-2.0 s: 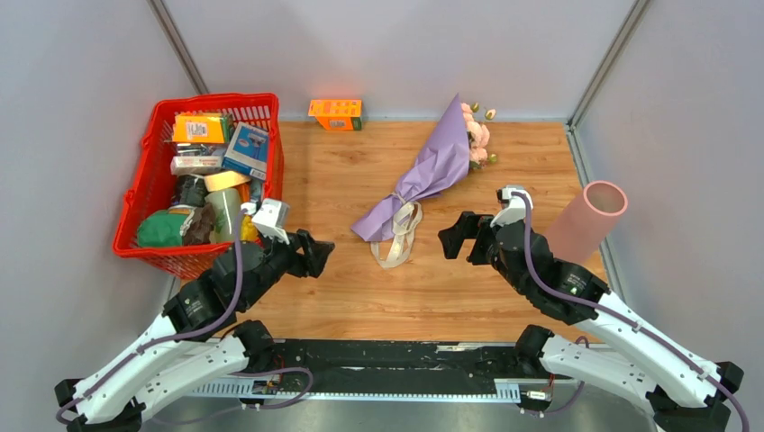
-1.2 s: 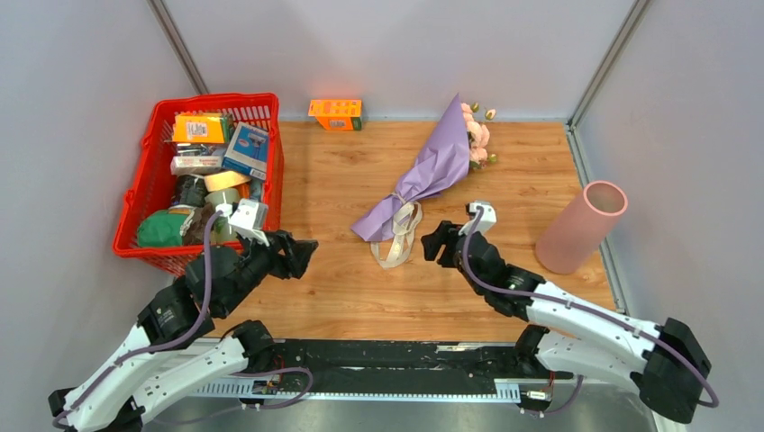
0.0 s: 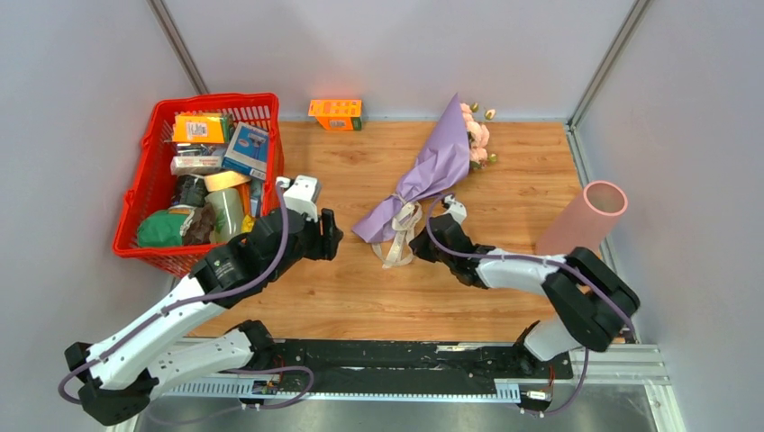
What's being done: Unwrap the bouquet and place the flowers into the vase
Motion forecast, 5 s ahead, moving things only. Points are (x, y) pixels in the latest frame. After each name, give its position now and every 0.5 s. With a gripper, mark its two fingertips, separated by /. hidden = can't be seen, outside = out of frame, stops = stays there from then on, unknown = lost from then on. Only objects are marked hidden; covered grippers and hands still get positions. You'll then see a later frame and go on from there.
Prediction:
purple wrapping paper: (424, 178) (432, 194) (434, 196) (435, 198) (434, 201) (434, 208) (434, 217) (435, 226) (437, 219) (439, 211) (441, 203)
pink flowers: (460, 155) (456, 166) (456, 168) (455, 168) (453, 170) (458, 176) (467, 185) (475, 192) (476, 189) (475, 185) (474, 181)
cream ribbon: (400, 233) (419, 258) (423, 264) (424, 268) (423, 272) (422, 276) (420, 281) (419, 285) (422, 278) (427, 268) (432, 259)
robot's left gripper: (320, 227)/(342, 232) (363, 237)/(385, 243) (389, 256)/(410, 263) (401, 262)/(404, 263) (398, 267)/(398, 267) (390, 269)/(390, 269) (383, 269)/(383, 269) (380, 272)/(380, 272) (387, 263)/(387, 263) (390, 249)/(390, 249) (389, 240)/(389, 240)
robot's right gripper: (411, 244)/(411, 244) (428, 258)/(428, 258) (436, 270)/(436, 270) (436, 263)/(448, 266) (433, 255)/(444, 258) (444, 247)/(444, 247) (456, 230)/(456, 230) (432, 238)/(447, 238) (422, 280)/(431, 280) (415, 285)/(426, 284) (419, 270)/(434, 270)

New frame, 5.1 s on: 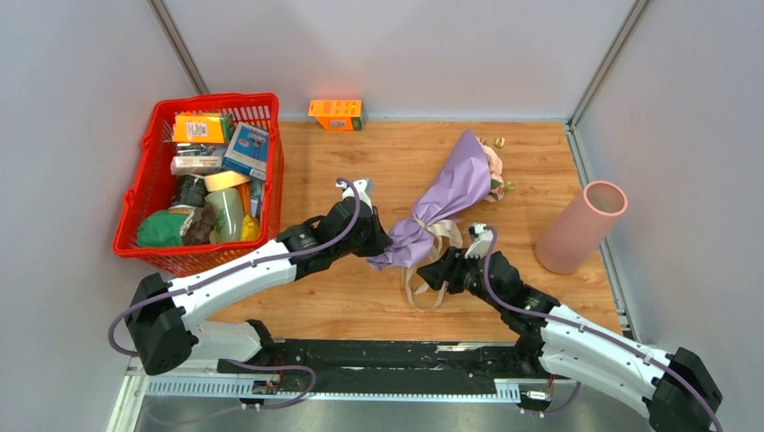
purple wrapping paper: (442, 202) (443, 200) (445, 198) (443, 195) (442, 195) (436, 193) (434, 196) (426, 202) (414, 212) (412, 215) (415, 218)
pink flowers: (474, 180) (474, 177) (474, 174) (471, 171) (469, 171) (466, 171) (466, 173) (461, 178) (451, 183) stops
cream ribbon: (432, 258) (439, 246) (445, 234) (448, 226) (448, 223) (440, 228) (438, 241) (434, 248) (431, 238) (433, 228) (429, 250)
robot's left gripper: (390, 240)/(390, 240) (395, 240)/(395, 240) (401, 238)/(401, 238) (401, 235)/(401, 235) (402, 236)/(402, 236) (392, 233)/(392, 233) (385, 236)/(385, 236) (370, 241)/(370, 241) (356, 257)/(356, 257) (354, 262)/(354, 262) (362, 268)/(362, 268)
robot's right gripper: (418, 271)/(432, 270) (409, 289)/(418, 287) (411, 270)/(426, 269) (411, 252)/(428, 253) (412, 245)/(422, 244) (419, 247)/(419, 247) (439, 257)/(439, 257) (447, 256)/(447, 256) (463, 214)/(463, 214) (486, 147)/(486, 147) (434, 184)/(438, 184)

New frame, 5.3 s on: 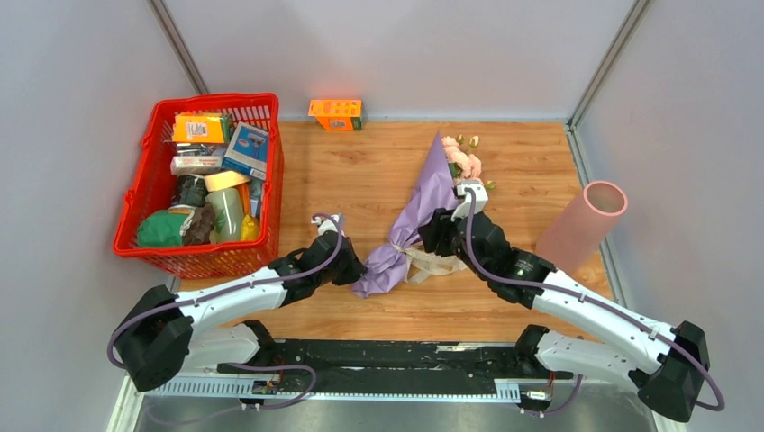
robot's right gripper: (420, 229)/(435, 227) (412, 264)/(424, 260) (425, 268)/(438, 265) (407, 256)/(422, 252) (429, 255)/(434, 255) (412, 251)/(422, 248) (392, 253)/(401, 248) (394, 252)/(403, 247) (396, 248)/(404, 244) (398, 242)/(398, 242) (402, 241)/(402, 241)

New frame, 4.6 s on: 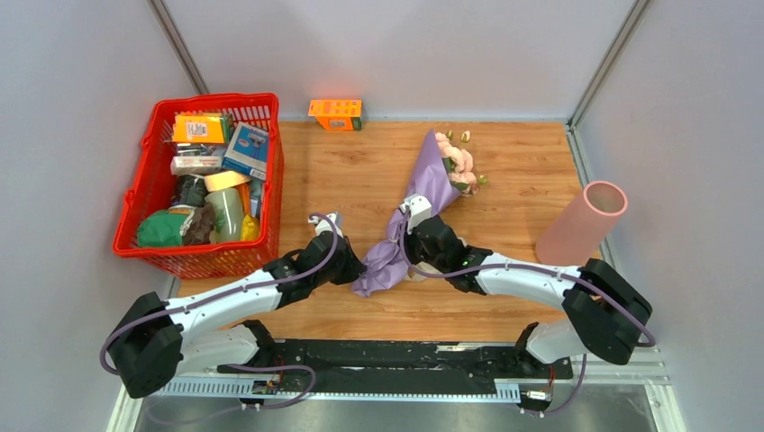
pink flowers: (444, 180) (454, 187) (454, 189) (454, 191) (455, 192) (455, 192) (451, 191) (447, 188) (451, 189) stops
cream ribbon: (425, 261) (423, 264) (423, 265) (424, 265) (425, 266) (425, 266) (424, 266) (423, 265) (425, 260) (424, 254) (417, 245)
robot's right gripper: (399, 241)/(399, 241) (402, 242)/(402, 242) (409, 196)/(409, 196) (387, 248)/(393, 242) (395, 262)/(401, 257) (398, 261)/(405, 255) (394, 261)/(400, 256) (401, 250)/(402, 249) (408, 238)/(408, 238) (410, 221)/(410, 221) (416, 190)/(416, 190)

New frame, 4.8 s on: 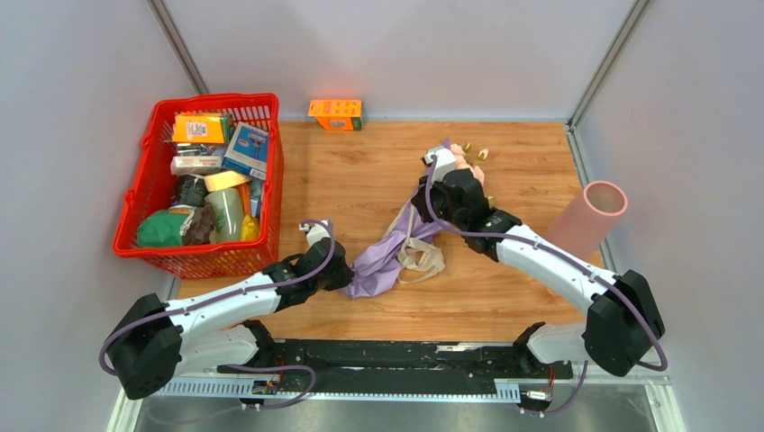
purple wrapping paper: (417, 227) (418, 228) (423, 225) (428, 222) (433, 227) (434, 233) stops
cream ribbon: (418, 247) (417, 241) (424, 188) (431, 136) (420, 135) (400, 176) (389, 192) (382, 188) (396, 167) (431, 130) (465, 93)
robot's left gripper: (351, 273)/(351, 273) (355, 273)/(355, 273) (365, 277)/(365, 277) (371, 279)/(371, 279) (366, 278)/(380, 276) (360, 219)/(384, 227) (375, 201)/(400, 220) (388, 197)/(388, 197) (388, 153)/(388, 153) (378, 157)/(378, 157) (344, 196)/(363, 203)
robot's right gripper: (414, 199)/(414, 199) (422, 177)/(422, 177) (443, 77)/(443, 77) outside outside (407, 132)/(407, 132) (400, 170)/(400, 170) (404, 191)/(418, 169) (393, 199)/(410, 162) (384, 161)/(384, 160) (476, 20)/(476, 20)

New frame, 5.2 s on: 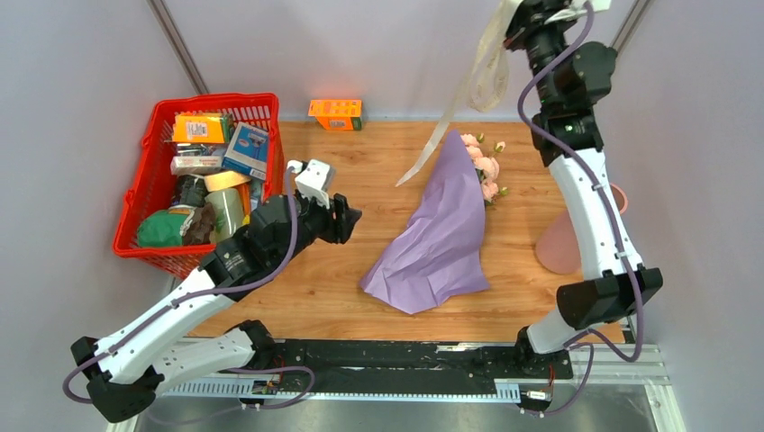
purple wrapping paper: (436, 236) (436, 236) (436, 236) (436, 236) (436, 236) (436, 236) (436, 236) (435, 236) (433, 230) (429, 221) (421, 217)
cream ribbon: (475, 82) (519, 94) (563, 105) (551, 127) (548, 140) stops
robot's left gripper: (341, 203)/(360, 211) (340, 225)/(358, 235) (343, 227)/(361, 238) (341, 225)/(359, 237) (342, 228)/(361, 239) (378, 248)/(393, 269) (395, 279)/(403, 301) (401, 303)/(404, 324) (399, 302)/(402, 316) (395, 265)/(395, 265) (353, 237)/(353, 237)
robot's right gripper: outside outside (625, 6)/(625, 6) (577, 67)/(596, 77) (560, 107)/(585, 122) (512, 102)/(540, 112) (499, 136)/(530, 141) (509, 142)/(541, 149) (513, 140)/(547, 148) (507, 147)/(538, 154) (487, 171)/(512, 179)

